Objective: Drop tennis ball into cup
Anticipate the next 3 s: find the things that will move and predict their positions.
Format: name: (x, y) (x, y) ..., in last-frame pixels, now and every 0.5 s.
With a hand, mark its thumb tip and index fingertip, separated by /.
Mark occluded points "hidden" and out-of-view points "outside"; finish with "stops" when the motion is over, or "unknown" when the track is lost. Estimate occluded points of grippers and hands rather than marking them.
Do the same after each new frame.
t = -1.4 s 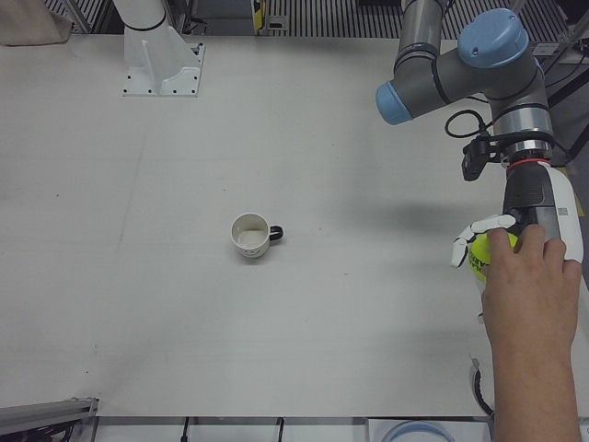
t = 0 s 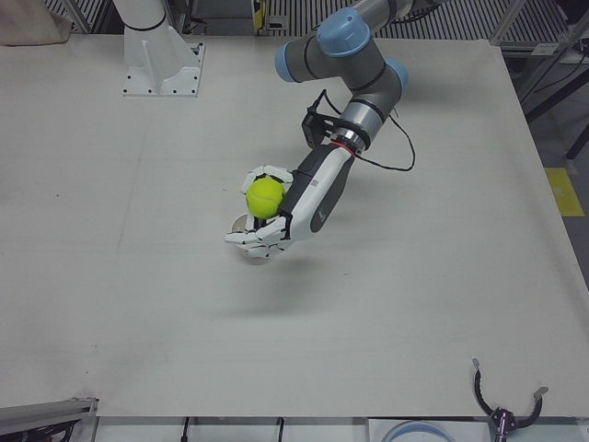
yellow tennis ball: (266, 198) (254, 198) (243, 200) (248, 220) (251, 237) stops
robot hand: (244, 192)/(226, 239) (230, 187)/(225, 253) (218, 184)/(225, 267) (223, 189)/(228, 270) (238, 199)/(250, 279) (307, 226)/(366, 324) (360, 247)/(454, 358)

